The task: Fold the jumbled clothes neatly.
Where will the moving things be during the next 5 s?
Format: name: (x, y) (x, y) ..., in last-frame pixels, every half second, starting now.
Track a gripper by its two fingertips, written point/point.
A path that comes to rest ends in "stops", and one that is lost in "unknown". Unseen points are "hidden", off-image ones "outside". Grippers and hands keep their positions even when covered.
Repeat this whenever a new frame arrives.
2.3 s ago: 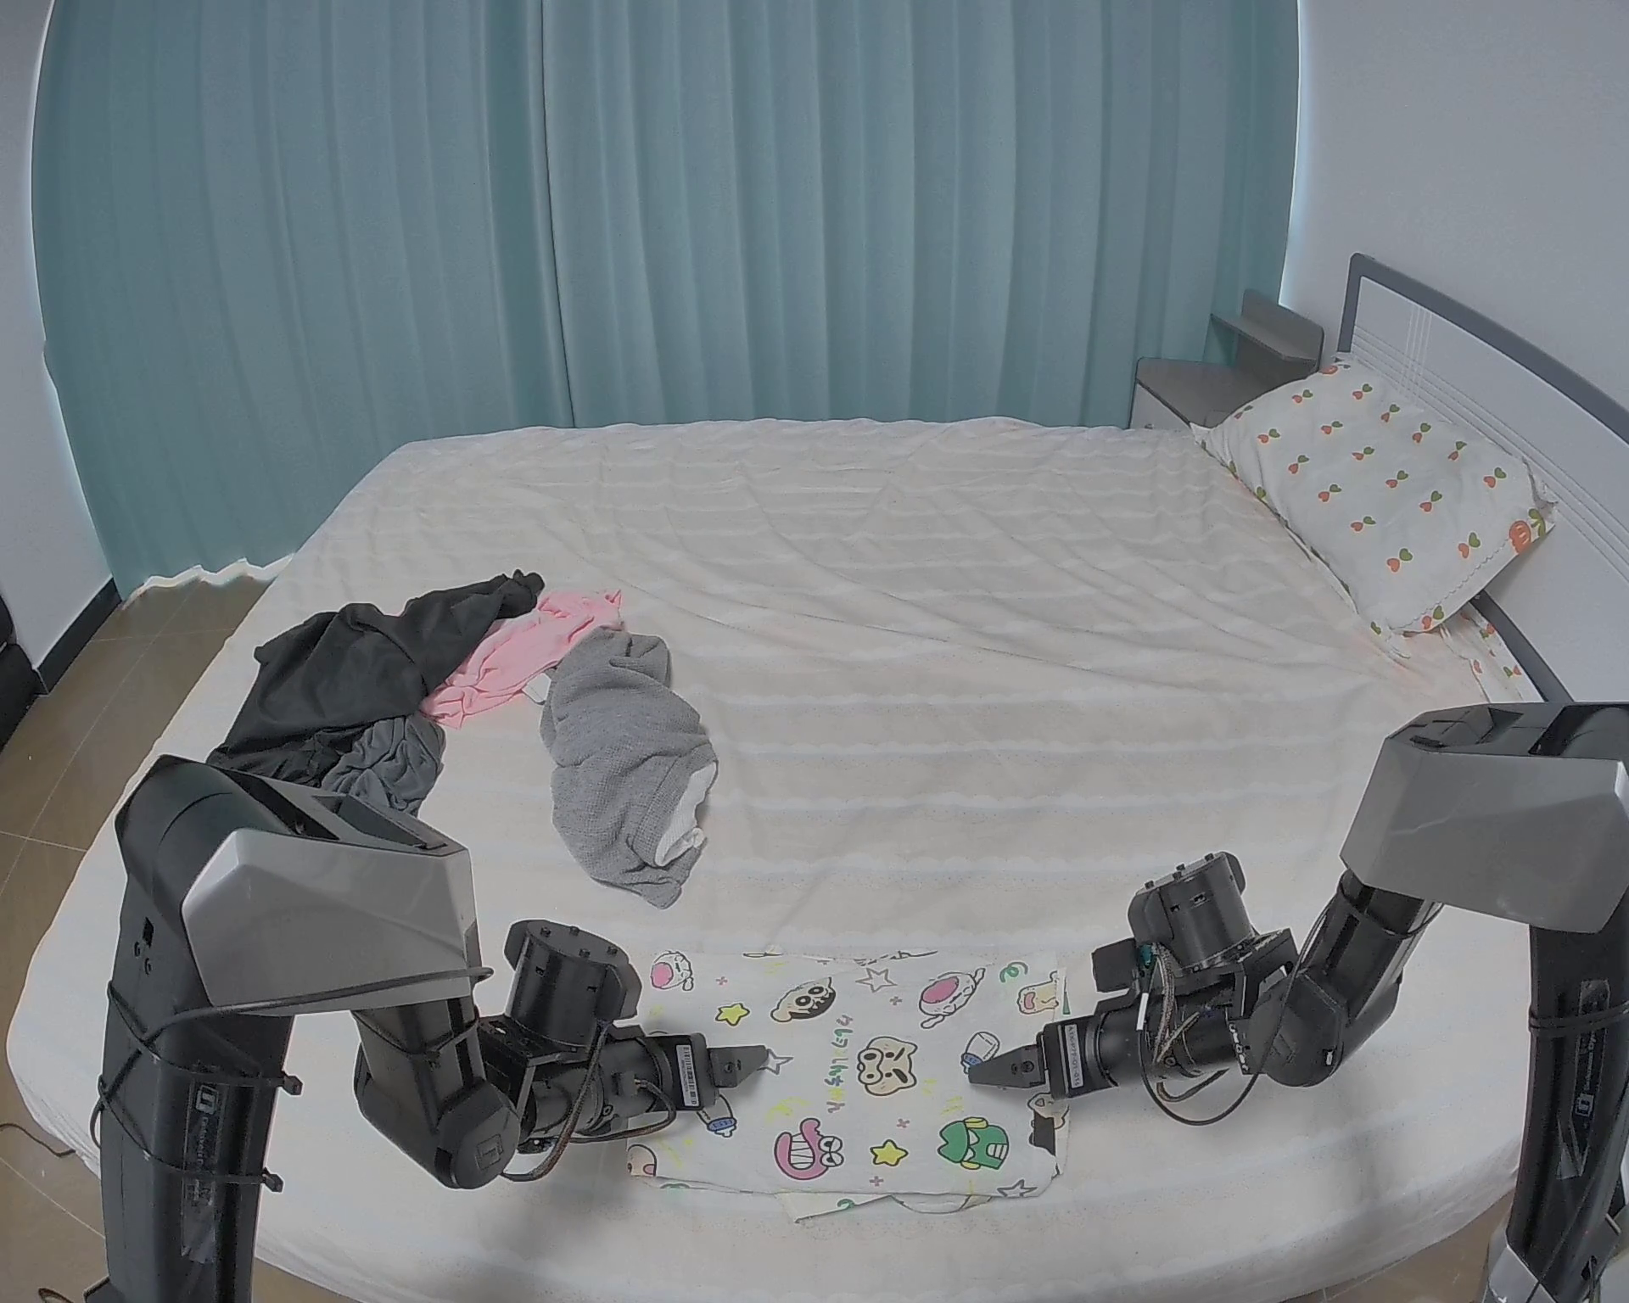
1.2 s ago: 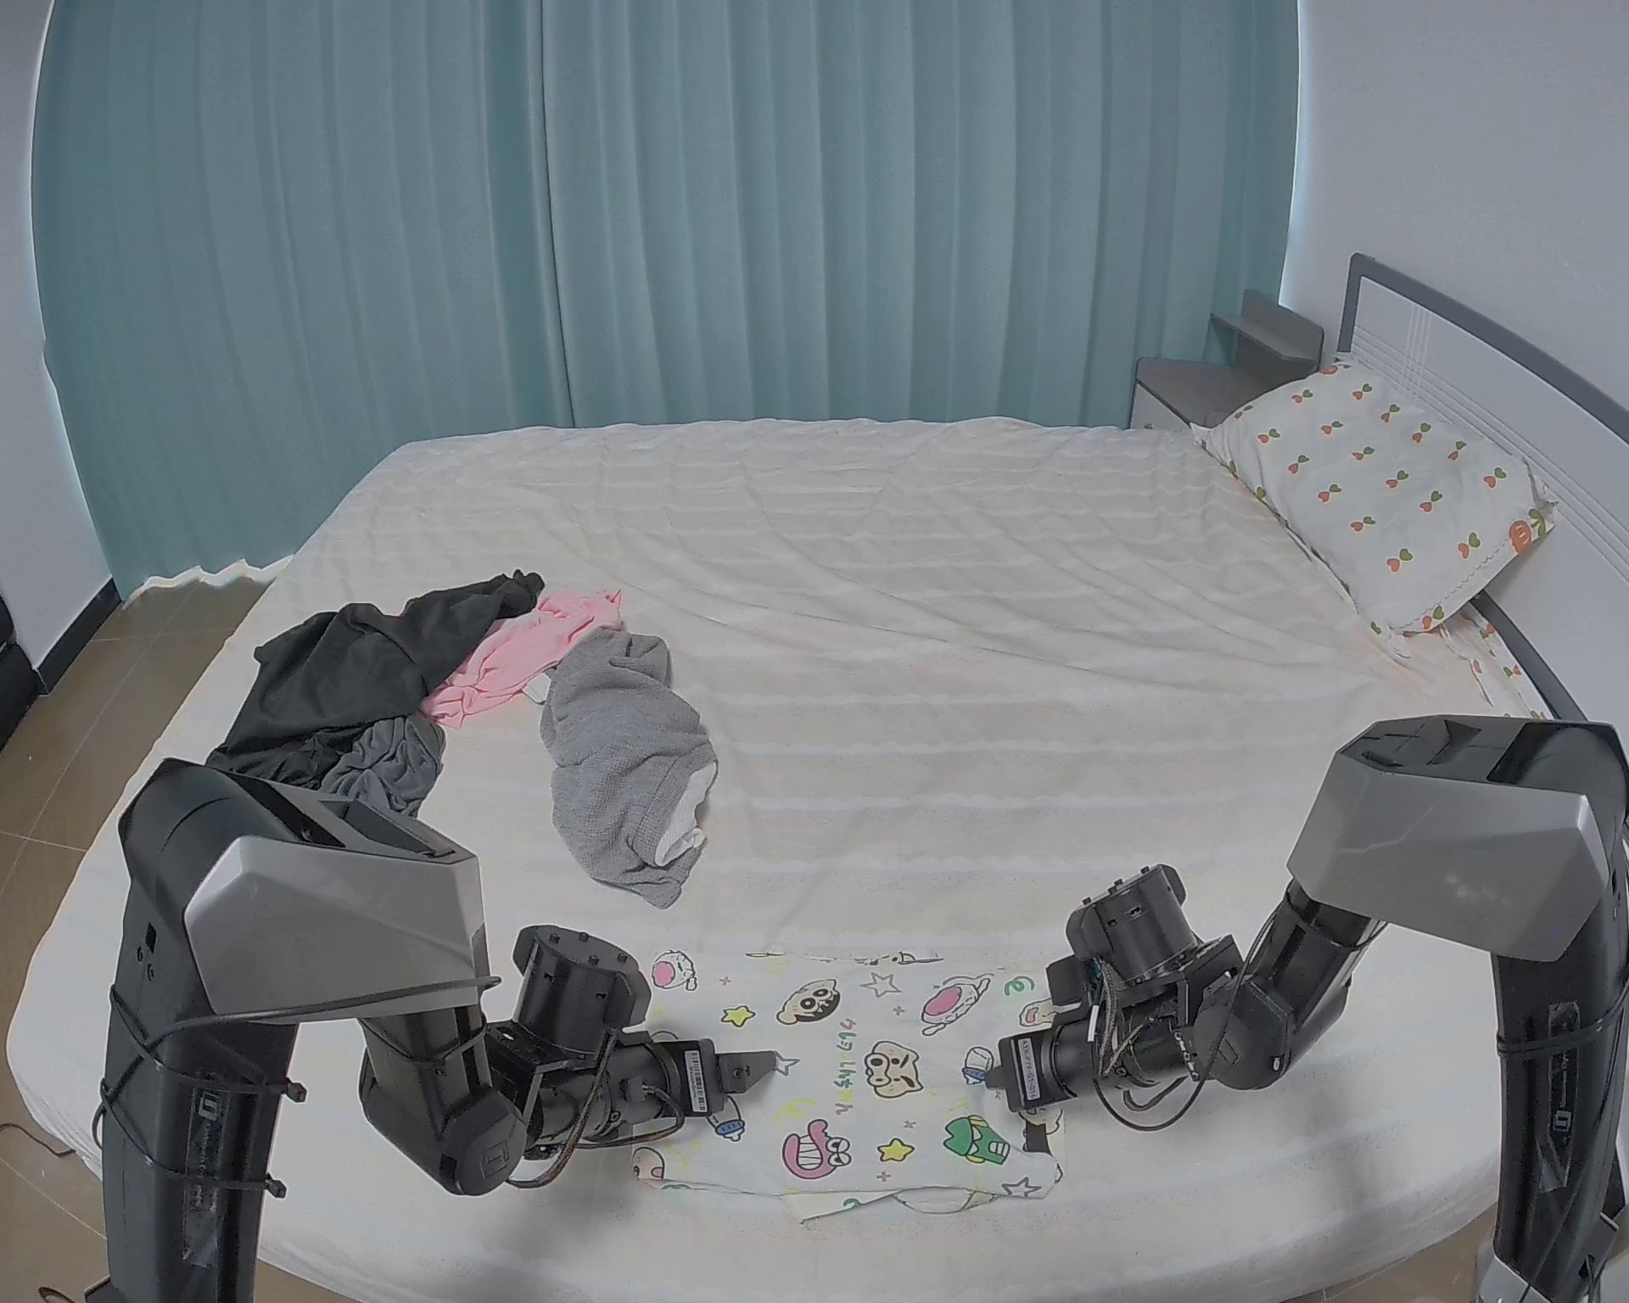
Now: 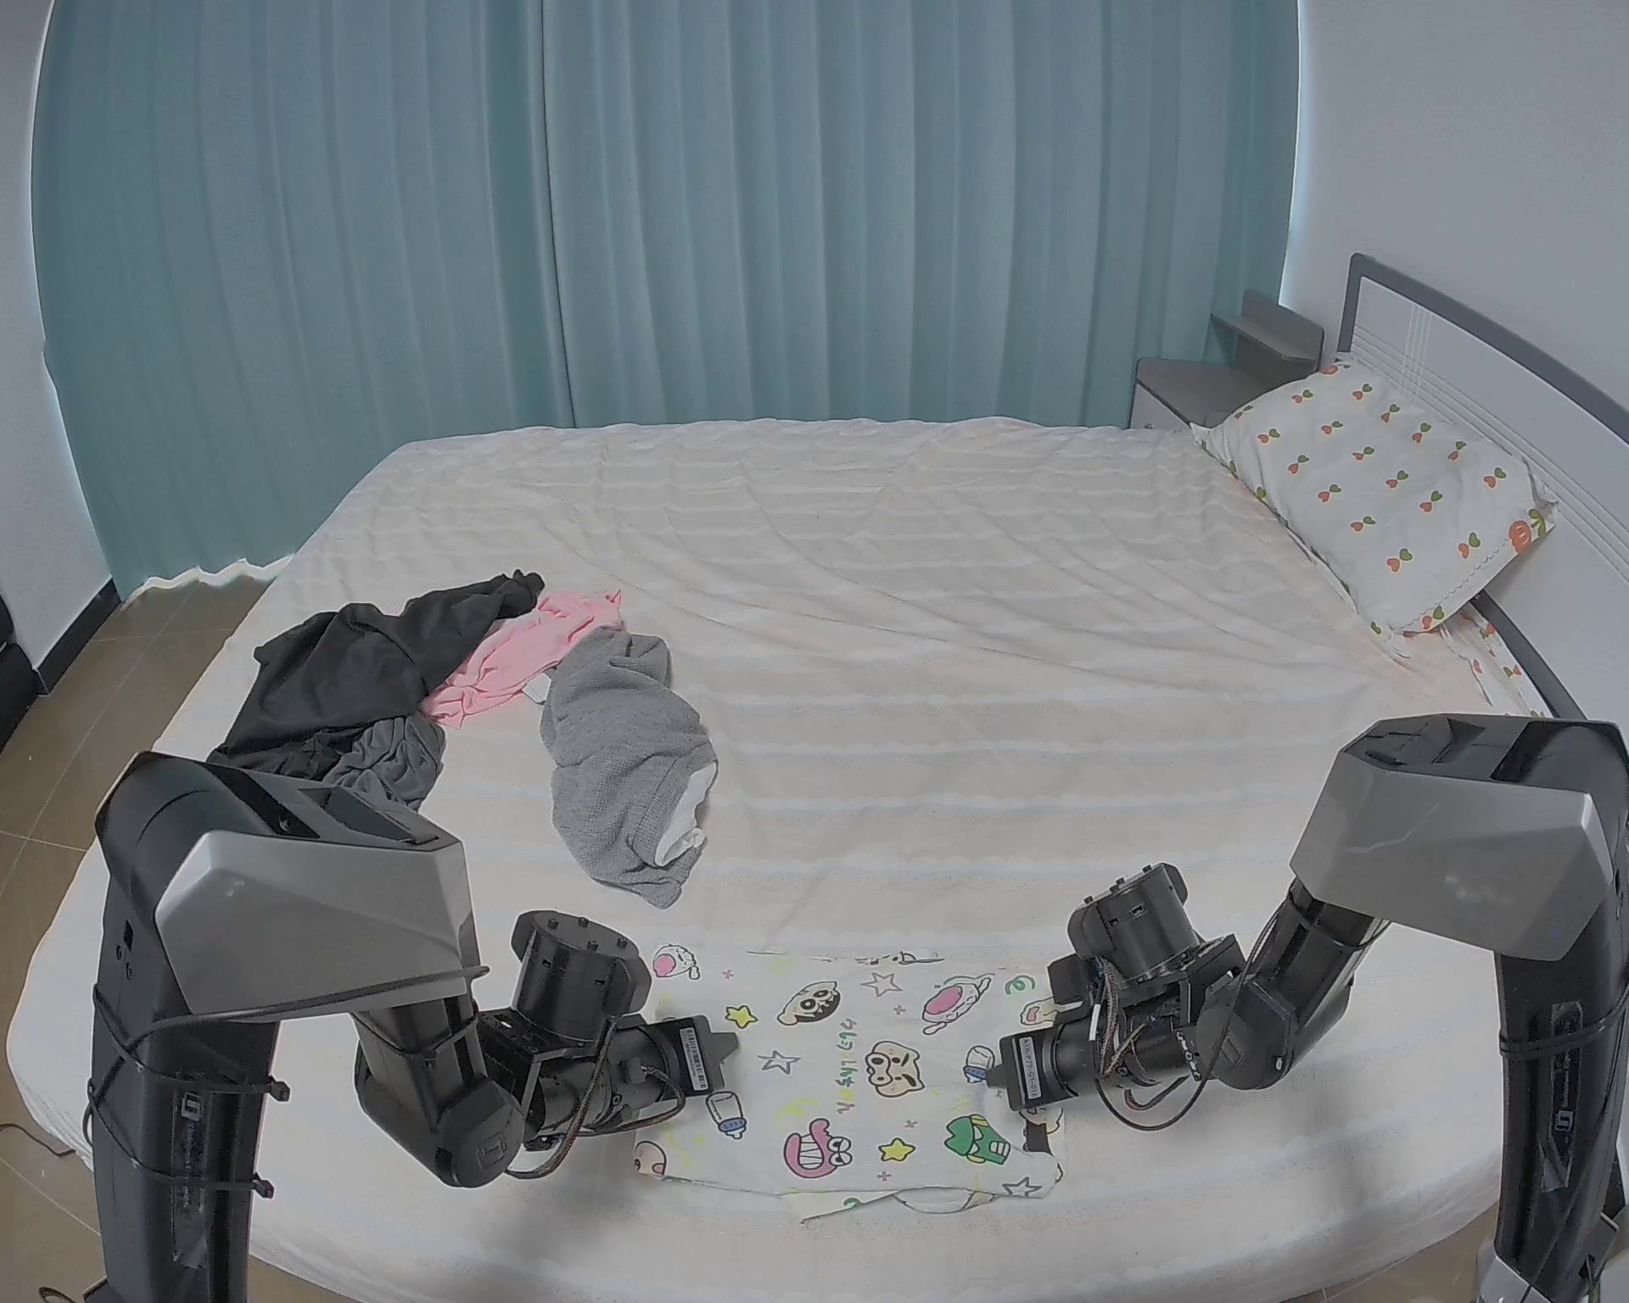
white cartoon-print garment: (853, 1079) (853, 1077) (851, 1075) (843, 1072) (831, 1046) (864, 964) (886, 930) (800, 992) (755, 1013) (740, 1021) (725, 1027)
robot's left gripper: (691, 1047)/(719, 1042) (699, 1043)/(707, 1042) (701, 1041)/(709, 1040) (709, 1038)/(718, 1037) (756, 1001)/(765, 998) (924, 849)/(935, 844) (879, 858)/(889, 852) (657, 900)/(665, 894) (606, 939)/(614, 935) (560, 950)/(568, 946) (553, 945)/(561, 942)
robot's right gripper: (992, 1074)/(998, 1073) (990, 1065)/(996, 1063) (992, 1056)/(998, 1054) (995, 1048)/(1001, 1047) (979, 1023)/(985, 1023) (984, 972)/(990, 972) (1011, 944)/(1017, 944) (939, 979)/(945, 979) (907, 1004)/(913, 1003) (886, 1016)/(892, 1015) (884, 1017)/(890, 1016)

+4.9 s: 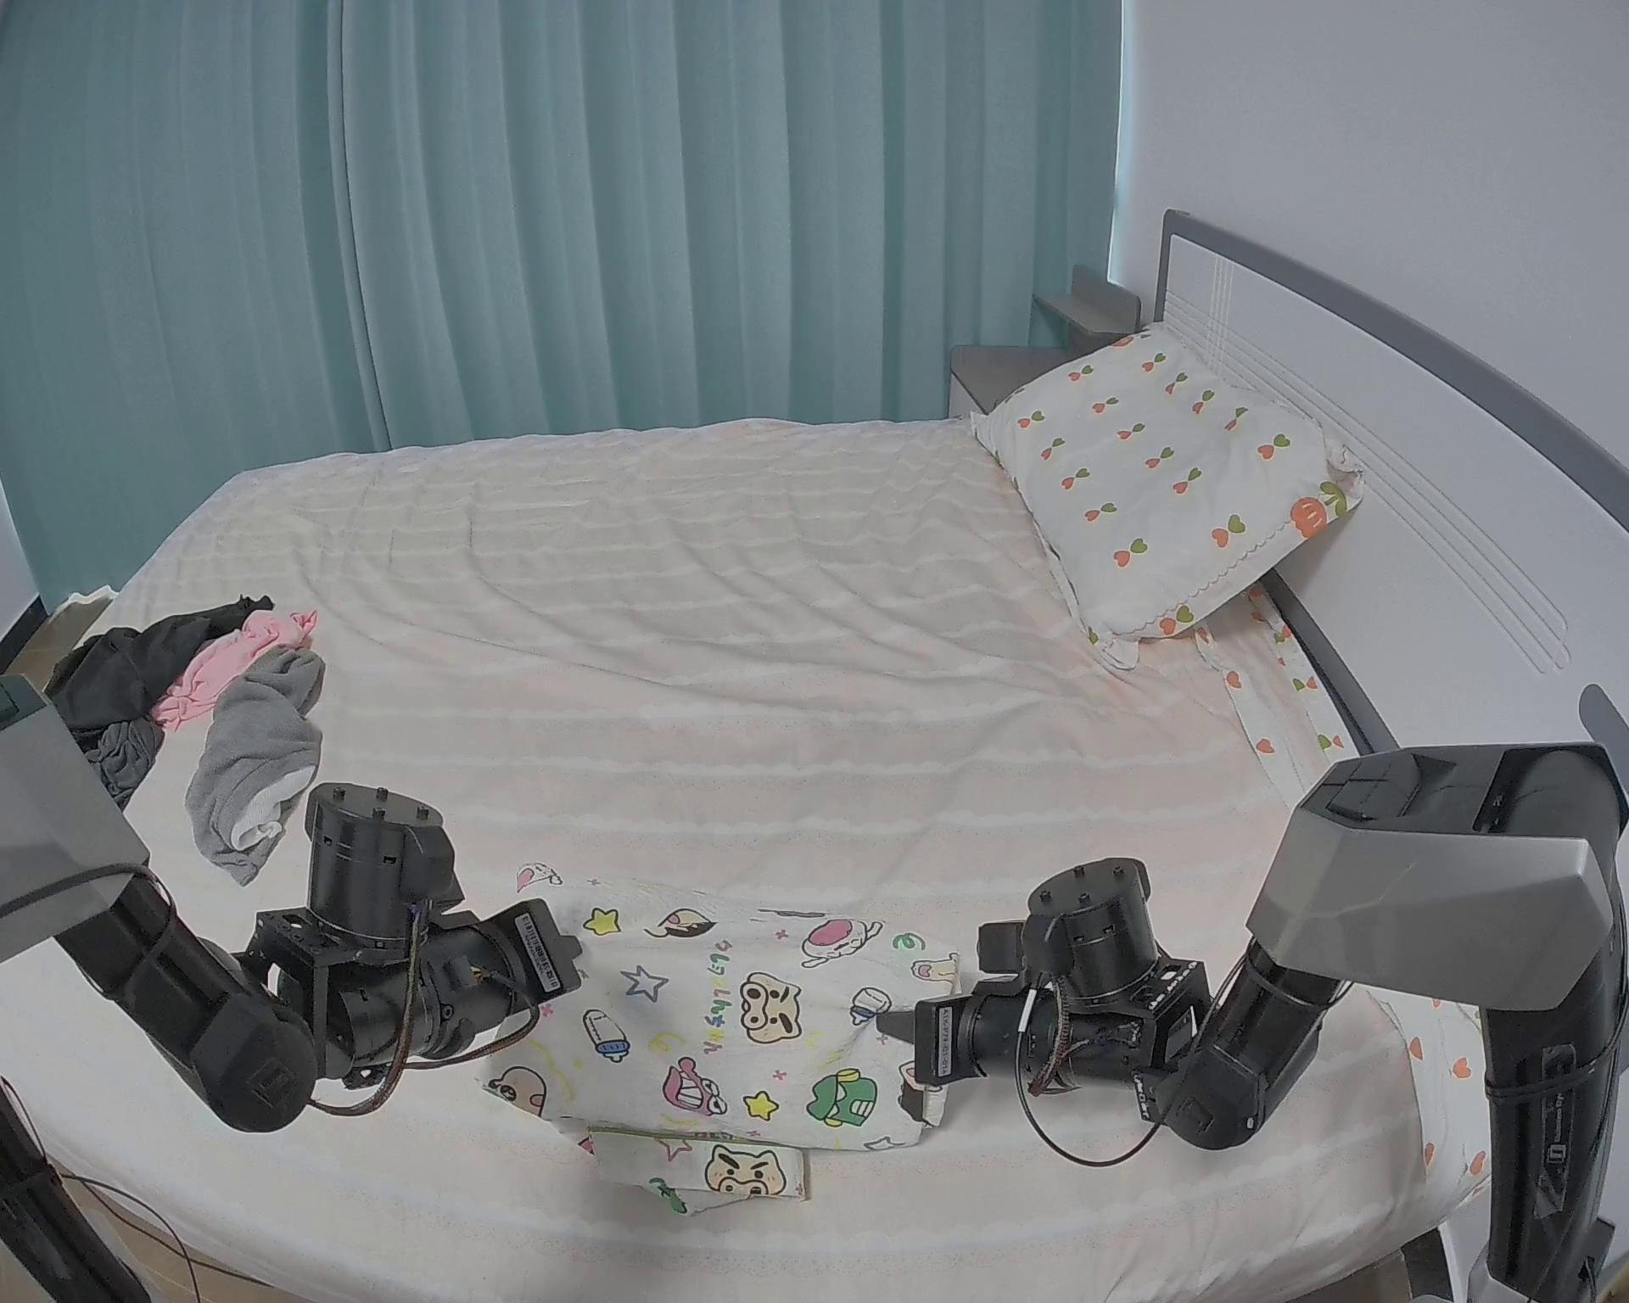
white cartoon-print garment: (728, 1028) (720, 1028) (726, 1043) (724, 1064) stops
robot's left gripper: (559, 948)/(567, 944) (545, 948)/(552, 944) (548, 959)/(555, 955) (527, 1001)/(535, 998) (533, 998)/(540, 995) (533, 1000)/(540, 996) (537, 1020)/(544, 1016) (539, 1020)/(546, 1016) (507, 1039)/(584, 1004) (448, 997)/(531, 940) (334, 883)/(429, 815)
robot's right gripper: (884, 1017)/(890, 1016) (883, 1018)/(888, 1017) (884, 1019)/(890, 1018) (886, 1039)/(891, 1038) (882, 1039)/(888, 1038) (879, 1041)/(885, 1040) (889, 1055)/(895, 1054) (876, 1029)/(882, 1028) (835, 1034)/(937, 1016) (971, 949)/(1075, 946) (1227, 827)/(1342, 823)

